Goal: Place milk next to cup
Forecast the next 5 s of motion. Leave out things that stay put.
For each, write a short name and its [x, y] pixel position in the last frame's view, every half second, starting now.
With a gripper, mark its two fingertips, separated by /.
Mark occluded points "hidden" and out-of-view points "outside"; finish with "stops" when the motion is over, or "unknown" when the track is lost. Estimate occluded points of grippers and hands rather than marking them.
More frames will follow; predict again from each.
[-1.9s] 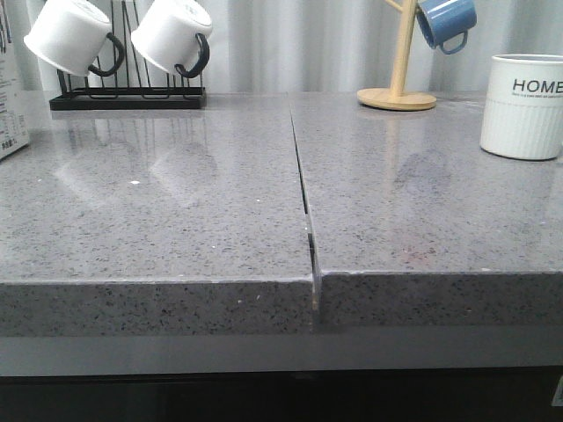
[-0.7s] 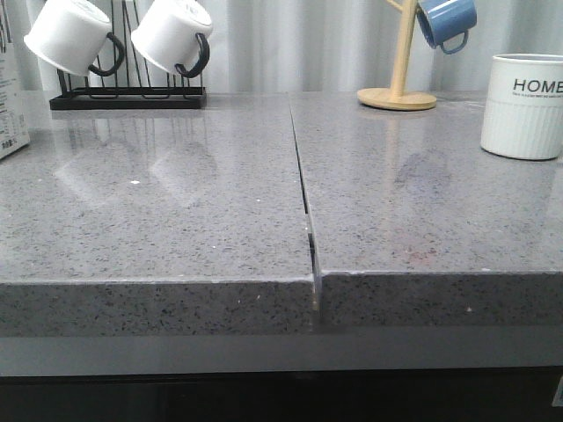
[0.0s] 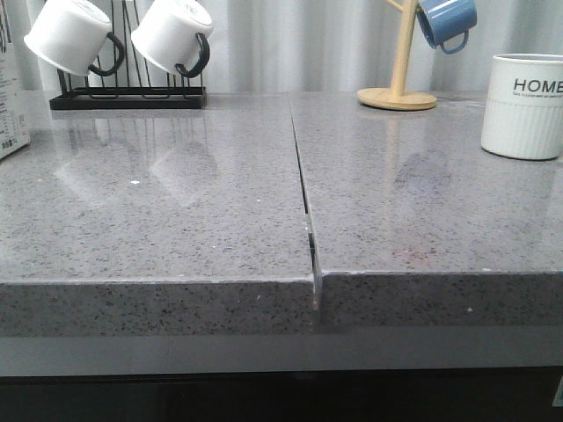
white HOME mug: [529, 107] [529, 107] [529, 107] [529, 107] [538, 100] [476, 79] [369, 64] [315, 94] [308, 113] stops
robot's right gripper: outside outside outside outside outside [548, 95]/[552, 95] [408, 82]/[411, 82] [348, 122]/[351, 122] [343, 124]/[358, 123] [368, 104]/[384, 104] [476, 43]/[476, 43]

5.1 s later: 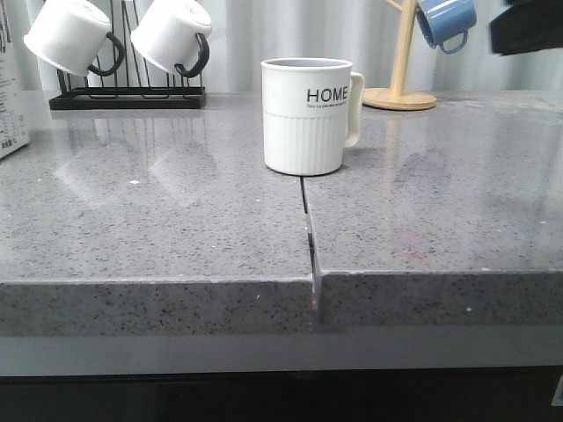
white and blue milk carton: [4, 81] [4, 81] [4, 81] [4, 81] [4, 81] [4, 81] [4, 81] [4, 81] [4, 80] [3, 74] [22, 56]
robot's left gripper: outside outside outside outside outside outside outside outside/[3, 71] outside/[34, 80] outside/[26, 85] [21, 44]/[70, 39]
robot's right gripper: [510, 24]/[510, 24] outside outside outside stops

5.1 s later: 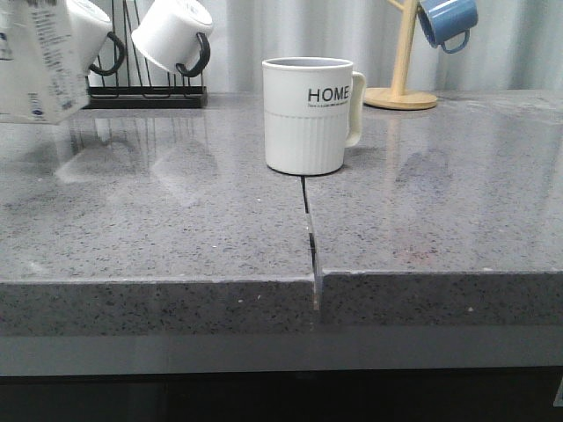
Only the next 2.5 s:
white and blue milk carton: [28, 51] [95, 55] [173, 76] [188, 87] [192, 90] [194, 90]
robot's left gripper: [42, 42]/[90, 37] [124, 40]/[172, 30] [204, 67]/[250, 56] [222, 86]/[268, 74] [213, 90]/[284, 72] [212, 78]/[286, 61]

